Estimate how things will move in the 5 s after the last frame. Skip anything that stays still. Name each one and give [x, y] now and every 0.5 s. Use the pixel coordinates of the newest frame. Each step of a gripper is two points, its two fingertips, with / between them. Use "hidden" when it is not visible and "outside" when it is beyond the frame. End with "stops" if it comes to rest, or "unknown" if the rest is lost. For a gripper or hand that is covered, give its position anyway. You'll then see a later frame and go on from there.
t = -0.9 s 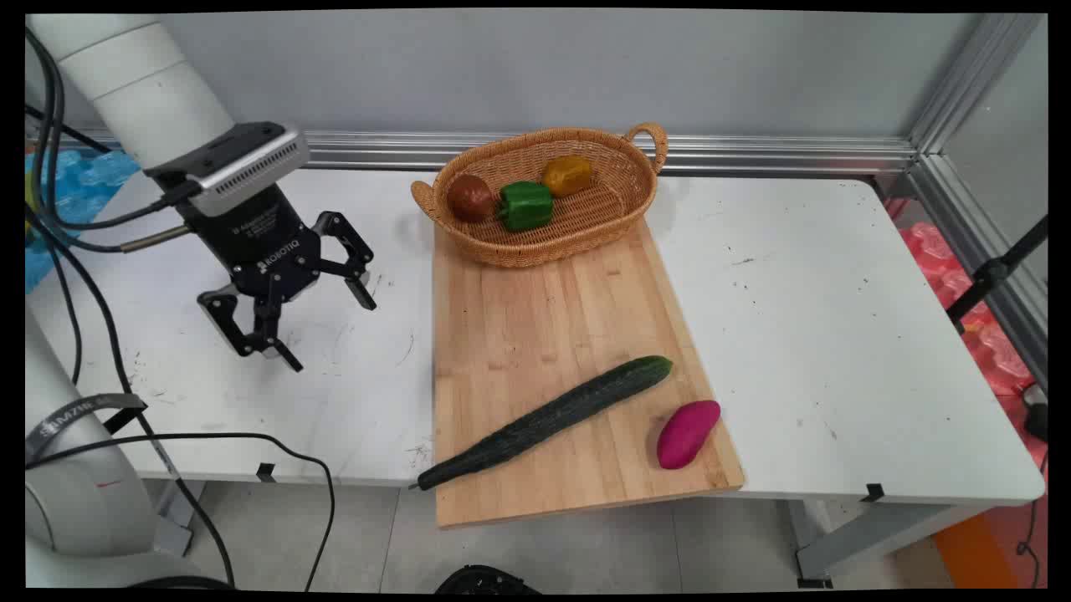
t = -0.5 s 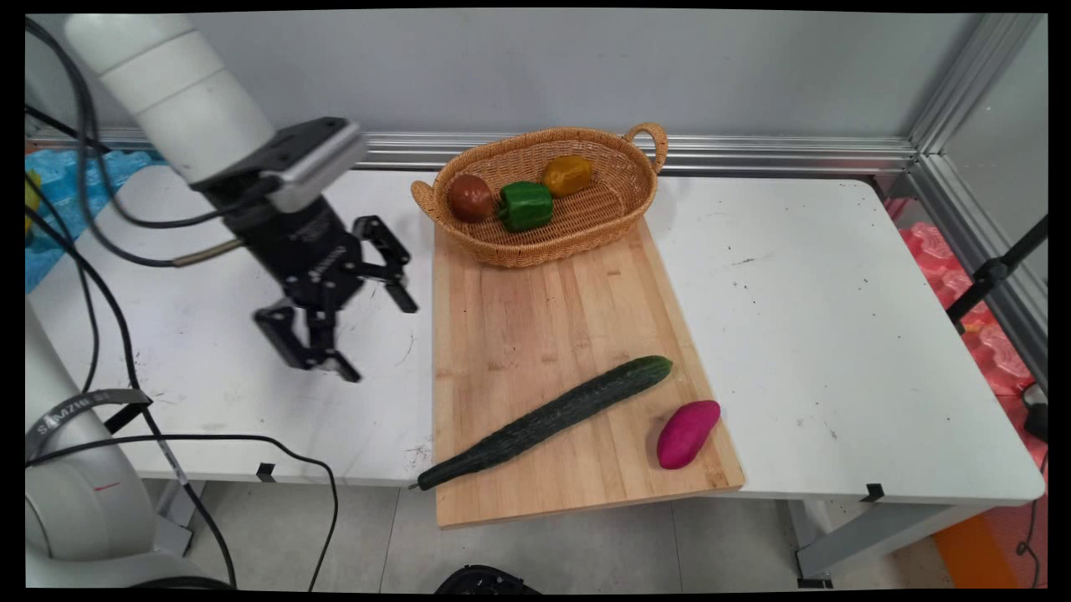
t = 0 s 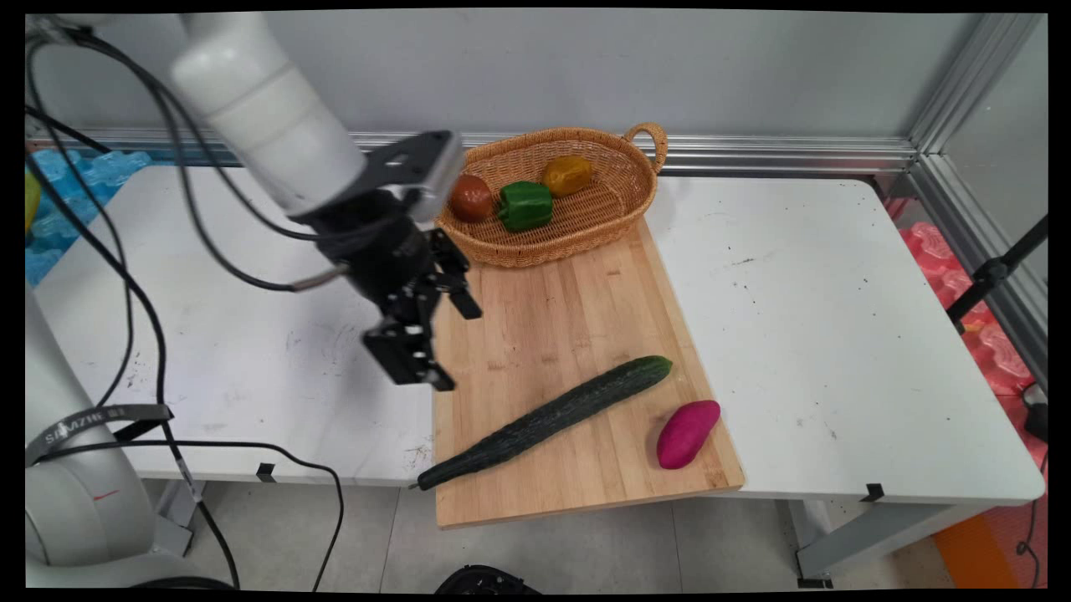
long green cucumber: [549, 418] [549, 418] [549, 418] [549, 418] [549, 418] [544, 396] [542, 365] [551, 284] [561, 202] [586, 175] [597, 175]
black two-finger gripper: [449, 386]/[477, 316] [507, 399]/[511, 330] [529, 412]/[526, 351] [549, 425]/[539, 373] [569, 438]/[552, 395] [561, 411]/[548, 377] [555, 377]/[545, 350] [560, 296]/[550, 271] [566, 216]/[556, 191] [583, 189]/[576, 166] [592, 189]/[585, 167]

